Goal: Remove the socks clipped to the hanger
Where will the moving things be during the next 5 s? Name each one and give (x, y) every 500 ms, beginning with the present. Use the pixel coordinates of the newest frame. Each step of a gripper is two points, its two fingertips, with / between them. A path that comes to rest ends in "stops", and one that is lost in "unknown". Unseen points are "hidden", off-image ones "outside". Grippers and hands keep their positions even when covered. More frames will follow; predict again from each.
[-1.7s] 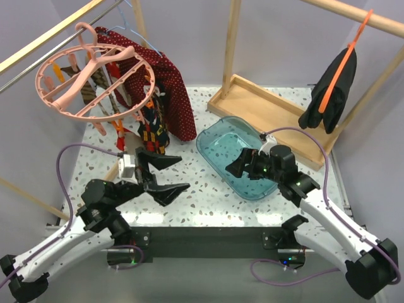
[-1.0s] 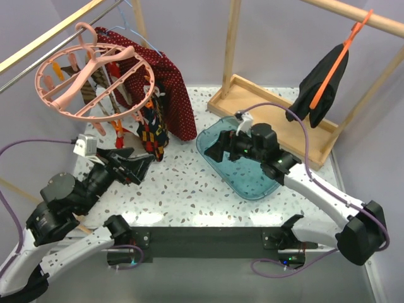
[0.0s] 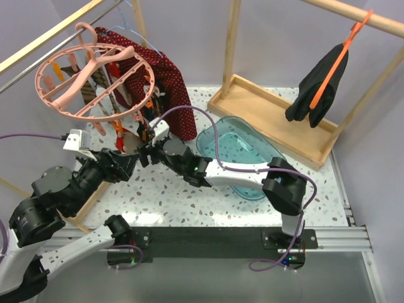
red and black argyle sock: (146, 134) (148, 139) (149, 143) (148, 147) (147, 152) (148, 152) (150, 152) (151, 152) (150, 152) (157, 152) (191, 145)
beige sock with red trim: (128, 142) hidden hidden hidden (131, 144) (132, 145) (133, 145) (133, 144) (134, 143) (135, 142) (138, 142)
robot's left gripper: (120, 151)/(138, 153) (126, 145)/(144, 146) (134, 137)/(149, 136) (139, 137)/(150, 135) (120, 130)/(139, 127) (124, 123)/(140, 117) (131, 130)/(145, 120) (131, 126)/(144, 115) (131, 118)/(143, 109) (134, 115)/(138, 112) (135, 113)/(140, 111)
robot's right gripper: (135, 151)/(150, 140) (143, 145)/(144, 144) (142, 152)/(142, 152) (145, 153)/(145, 153) (141, 158)/(141, 158) (144, 159)/(144, 159) (146, 161)/(146, 161) (148, 161)/(148, 161) (147, 161)/(147, 161) (150, 162)/(150, 162) (198, 136)/(198, 136)

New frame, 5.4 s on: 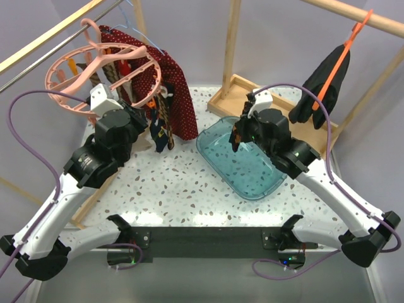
pink round clip hanger: (102, 76) (103, 76) (105, 76) (106, 76) (105, 76) (105, 75) (108, 74) (112, 74) (110, 76) (102, 75) (102, 76)
red and black argyle sock: (239, 129) (239, 156) (245, 163) stops
brown checkered sock: (165, 122) (167, 121) (169, 121) (169, 118) (167, 118) (166, 118) (169, 117) (172, 117) (172, 117) (165, 118) (162, 120)
robot's left gripper: (137, 113)/(141, 110) (137, 111)/(141, 109) (139, 110)/(144, 107) (142, 110)/(146, 107) (141, 110)/(145, 108) (140, 111)/(144, 108) (144, 111)/(148, 109) (146, 108)/(150, 106) (145, 108)/(149, 106) (139, 117)/(156, 112) (117, 119)/(133, 117)
robot's right gripper: (236, 123)/(236, 123) (230, 153)/(248, 147) (179, 164)/(192, 151) (140, 162)/(152, 146) (135, 148)/(149, 130) (132, 147)/(144, 130) (135, 150)/(147, 136) (137, 157)/(147, 144) (138, 150)/(138, 150) (140, 150)/(140, 150) (147, 158)/(147, 158)

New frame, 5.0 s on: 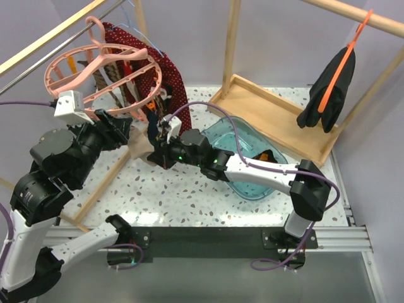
beige sock with red trim: (140, 145) (141, 143) (149, 136) (148, 140) (148, 141) (150, 140) (151, 139) (156, 144) (179, 157) (235, 150) (249, 159)
brown checkered sock: (162, 120) (164, 120) (164, 119) (165, 119) (165, 119) (166, 119) (167, 119) (168, 119) (168, 121) (169, 124) (167, 127)
robot's left gripper: (113, 120)/(130, 117) (112, 123)/(137, 121) (109, 124)/(137, 119) (112, 126)/(133, 120) (113, 121)/(134, 115) (114, 124)/(132, 118) (122, 117)/(128, 116) (121, 116)/(127, 114) (119, 115)/(125, 114) (117, 115)/(123, 113) (114, 115)/(120, 114)
robot's right gripper: (148, 157)/(148, 157) (152, 154)/(152, 154) (159, 145)/(159, 145) (159, 149)/(159, 149) (160, 149)/(160, 149) (161, 148)/(161, 148) (162, 147)/(162, 147) (169, 157)/(169, 157) (195, 154)/(195, 154) (243, 144)/(243, 144) (243, 151)/(259, 149)

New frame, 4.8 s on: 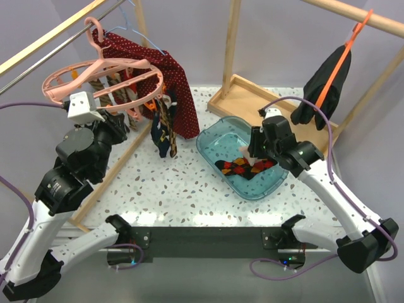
pink round clip hanger: (102, 80) (101, 80) (101, 82) (100, 83) (98, 85) (97, 88) (97, 82) (99, 84) (97, 84) stops
beige sock with red trim: (250, 156) (248, 166) hidden hidden hidden hidden hidden hidden hidden hidden (248, 167)
navy Santa sock: (160, 134) (160, 133) (159, 133) (157, 133) (157, 134) (159, 137) (157, 141) (157, 145) (159, 148) (158, 150) (155, 153)
brown checkered sock: (167, 128) (167, 127) (165, 125) (163, 124) (163, 125) (163, 126) (162, 116) (164, 124) (162, 127) (159, 130) (161, 131)
robot's left gripper: (114, 115)/(120, 114) (113, 116)/(119, 114) (114, 116)/(119, 114) (112, 116)/(118, 114) (111, 116)/(117, 115) (100, 120)/(111, 118) (105, 123)/(124, 123) (144, 143)/(160, 151) (144, 156)/(159, 164) (149, 165)/(163, 171) (157, 171)/(157, 171)
robot's right gripper: (249, 148)/(256, 148) (214, 154)/(230, 146) (157, 154)/(171, 141) (151, 146)/(162, 138) (157, 138)/(157, 138) (157, 146)/(157, 146) (158, 156)/(158, 156) (158, 161)/(158, 161) (158, 161)/(158, 161) (156, 164)/(156, 164) (154, 163)/(156, 160)

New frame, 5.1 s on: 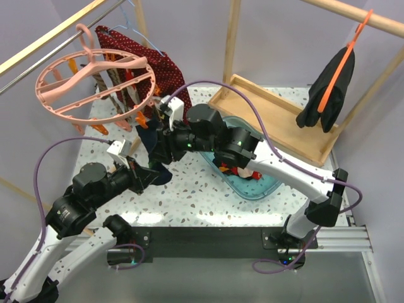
navy Santa sock: (155, 154) (154, 156) (154, 157) (152, 157) (158, 168) (161, 176) (161, 172) (164, 171) (167, 171) (178, 165) (235, 139)
robot's left gripper: (158, 172)/(158, 172) (158, 174)/(158, 174) (158, 174)/(158, 174) (158, 175)/(158, 175) (159, 176)/(159, 176) (160, 172)/(160, 173) (160, 169)/(160, 169) (163, 169)/(163, 169) (165, 169)/(165, 169) (159, 164)/(168, 171) (151, 158)/(162, 163)
robot's right gripper: (150, 155)/(156, 149) (147, 131)/(157, 120) (135, 129)/(144, 115) (130, 127)/(136, 118) (131, 122)/(132, 120) (129, 126)/(135, 118) (139, 139)/(151, 126) (169, 164)/(176, 150) (170, 175)/(172, 169) (182, 158)/(182, 158) (237, 134)/(237, 134)

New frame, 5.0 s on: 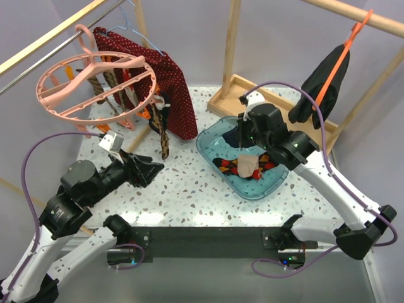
navy Santa sock: (235, 137) (234, 167) stops
brown checkered sock: (161, 131) (163, 130) (160, 131) (162, 132) (162, 135) (161, 138) (160, 142) (156, 147) (150, 151) (148, 154) (148, 155)
robot's left gripper: (152, 158)/(163, 164) (146, 156)/(158, 161) (135, 155)/(147, 159) (135, 156)/(145, 159) (138, 159)/(145, 161) (139, 162)/(151, 164) (147, 166)/(163, 168) (154, 167)/(159, 168) (154, 169)/(154, 169) (155, 170)/(155, 170) (156, 172)/(156, 172)
robot's right gripper: (235, 134)/(235, 134) (220, 147)/(240, 139) (164, 146)/(180, 133) (159, 133)/(169, 129) (160, 130)/(160, 130) (159, 134)/(159, 134) (157, 146)/(157, 146) (151, 153)/(151, 153) (153, 156)/(161, 152) (149, 125)/(164, 116) (141, 122)/(154, 110)

